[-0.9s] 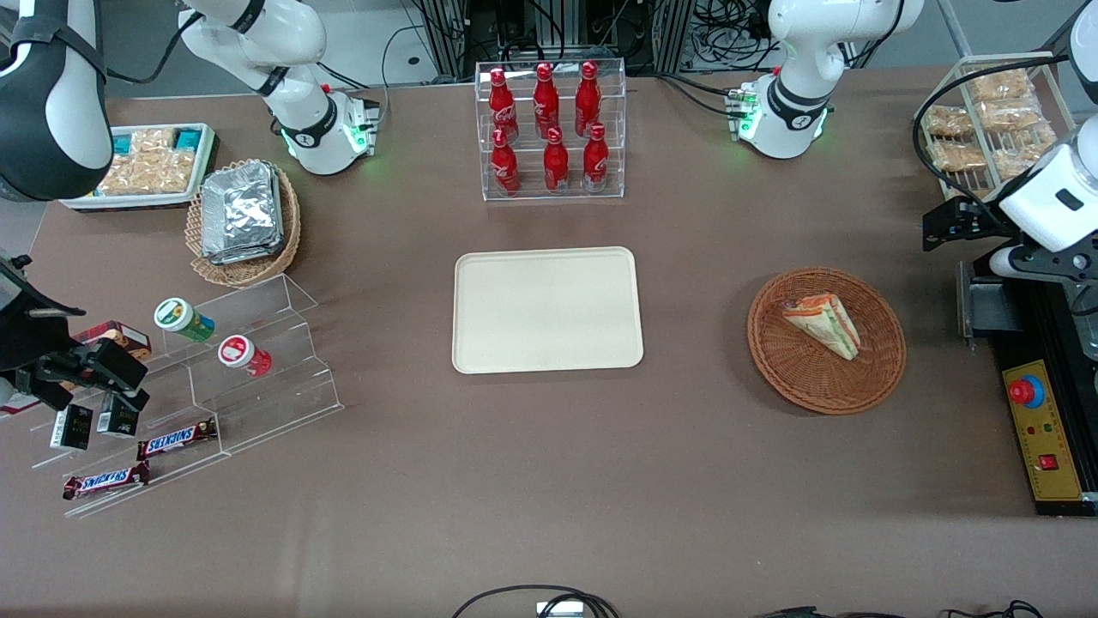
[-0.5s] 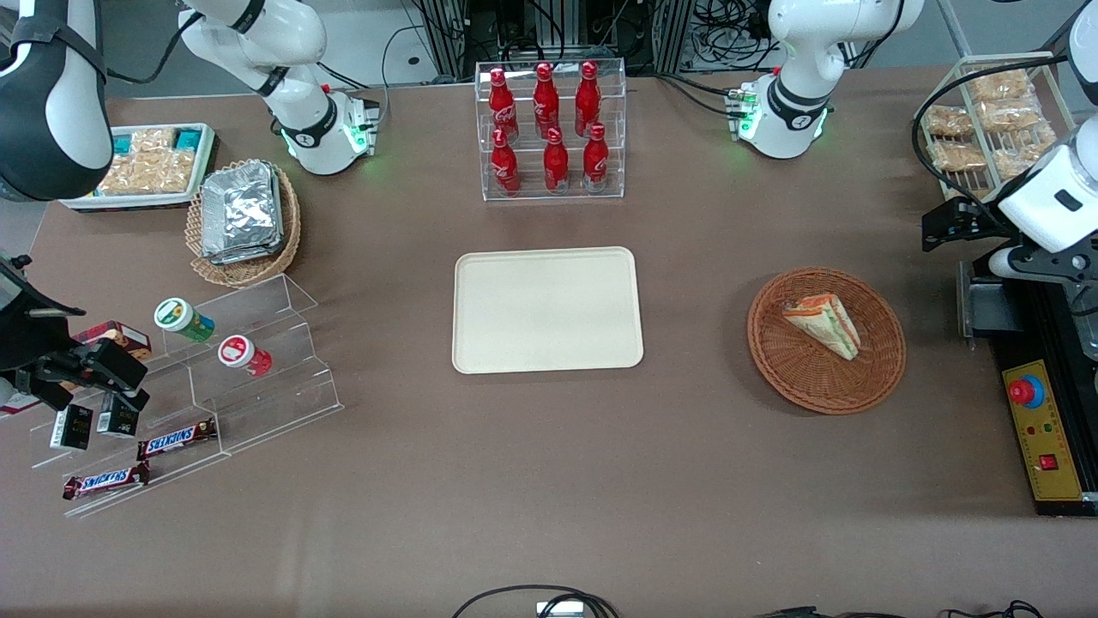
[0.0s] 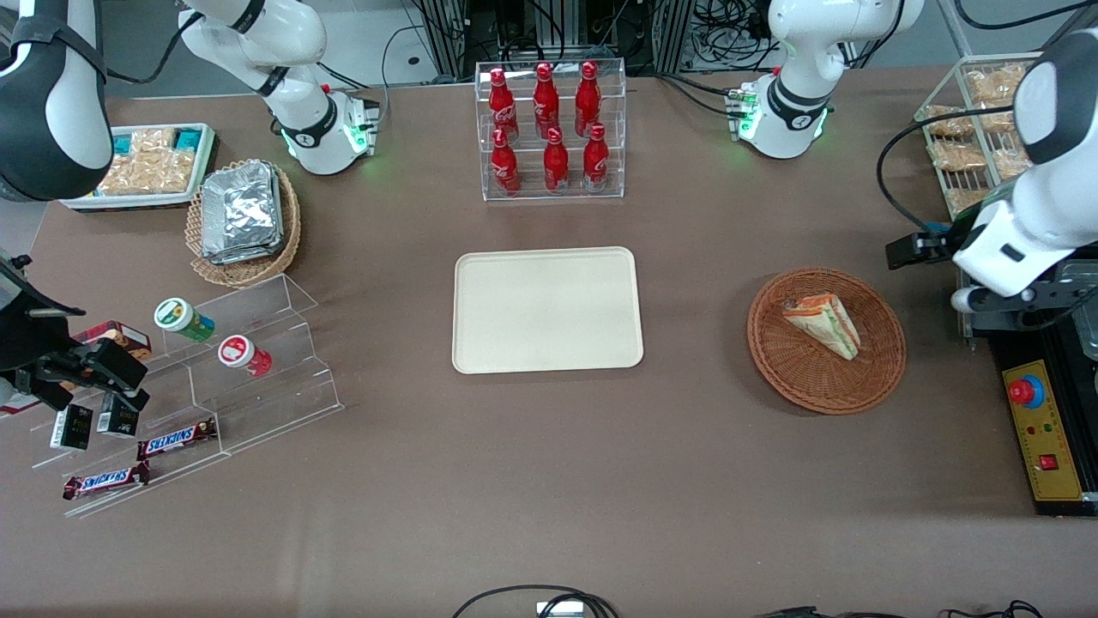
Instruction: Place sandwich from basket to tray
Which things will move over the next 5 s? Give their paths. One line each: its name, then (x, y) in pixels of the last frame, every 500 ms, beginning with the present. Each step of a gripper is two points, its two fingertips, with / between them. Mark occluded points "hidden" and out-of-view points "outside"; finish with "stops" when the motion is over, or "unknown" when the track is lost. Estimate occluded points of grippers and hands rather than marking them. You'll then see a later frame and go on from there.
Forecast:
wrapped triangular sandwich: (823, 323) (823, 323) (823, 323) (823, 323) (823, 323) (823, 323) (830, 321) (823, 313) (756, 308) (681, 299) (628, 290)
gripper: (894, 263)/(958, 257) (858, 295)/(913, 282) (842, 309)/(885, 283) (831, 317)/(867, 287) (815, 326)/(847, 297) (808, 327)/(833, 303) (819, 320)/(829, 310) (820, 304)/(828, 298) (743, 286)/(752, 283) (669, 267)/(678, 267) (618, 259)/(627, 260)

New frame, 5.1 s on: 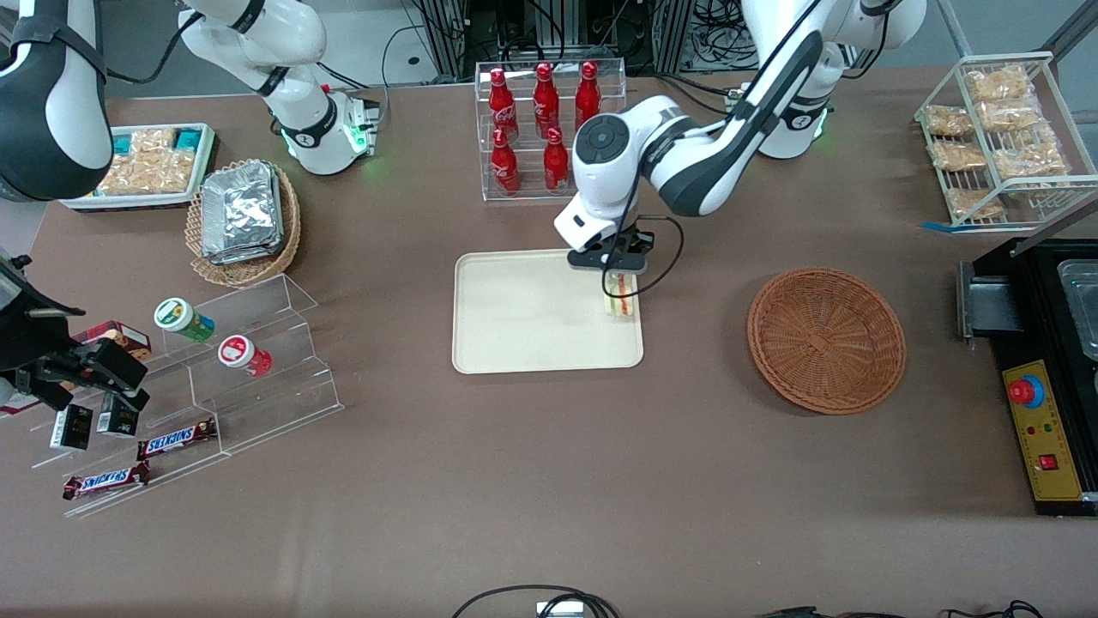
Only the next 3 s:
gripper: (613, 260)/(623, 261) (596, 271)/(609, 272) (593, 277)/(607, 278) (579, 281)/(613, 283) (582, 305)/(629, 300) (675, 371)/(723, 348) (788, 374)/(842, 350)

